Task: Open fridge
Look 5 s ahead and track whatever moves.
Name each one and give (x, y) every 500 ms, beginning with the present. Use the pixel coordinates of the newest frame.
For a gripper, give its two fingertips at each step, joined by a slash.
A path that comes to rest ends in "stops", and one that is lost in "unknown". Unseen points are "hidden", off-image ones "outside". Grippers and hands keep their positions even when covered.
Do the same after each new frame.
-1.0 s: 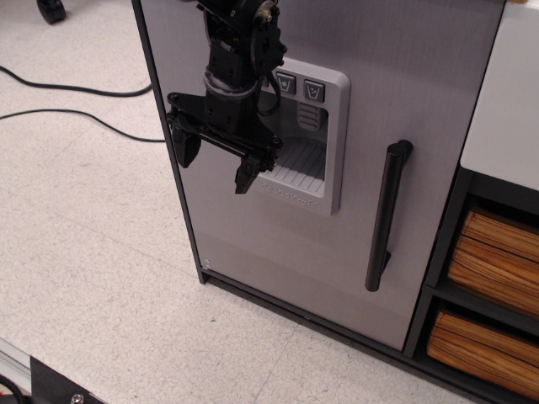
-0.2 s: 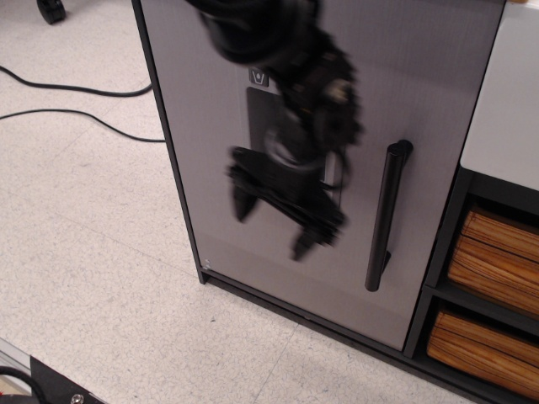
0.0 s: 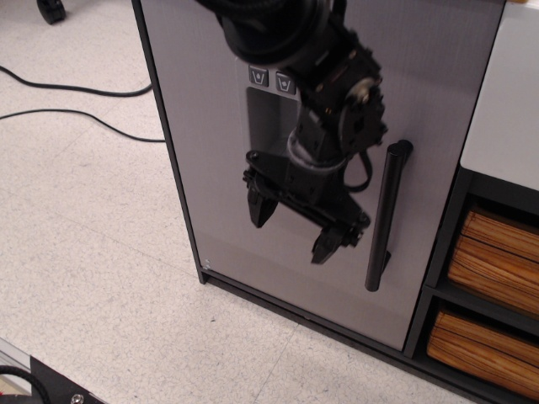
gray toy fridge door: (313, 151) (313, 151) (313, 151) (313, 151) (305, 160) (285, 176) (265, 186) (251, 192) stops
black robot gripper: (258, 227)/(316, 263) (326, 196)/(390, 225) (362, 178)/(426, 201) (374, 171)/(411, 183) (355, 193)/(381, 205) (308, 221)/(331, 236) (227, 264)/(267, 297) (158, 301)/(216, 351) outside (346, 389)/(412, 402) (379, 324)/(446, 368)

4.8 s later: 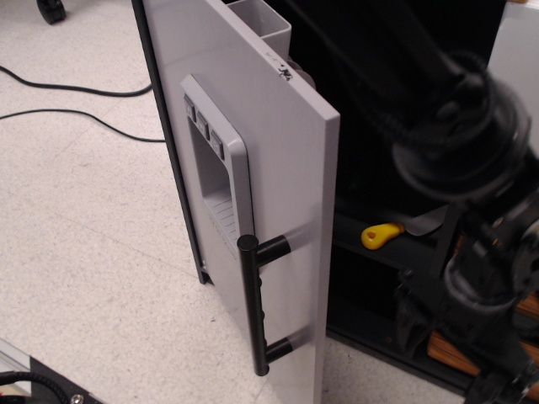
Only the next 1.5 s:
gray toy fridge door: (253, 191) (247, 192) (220, 195) (143, 207)
black robot gripper: (405, 359)/(472, 402) (335, 277)/(400, 317) (244, 217)/(302, 245) (152, 199)/(207, 232)

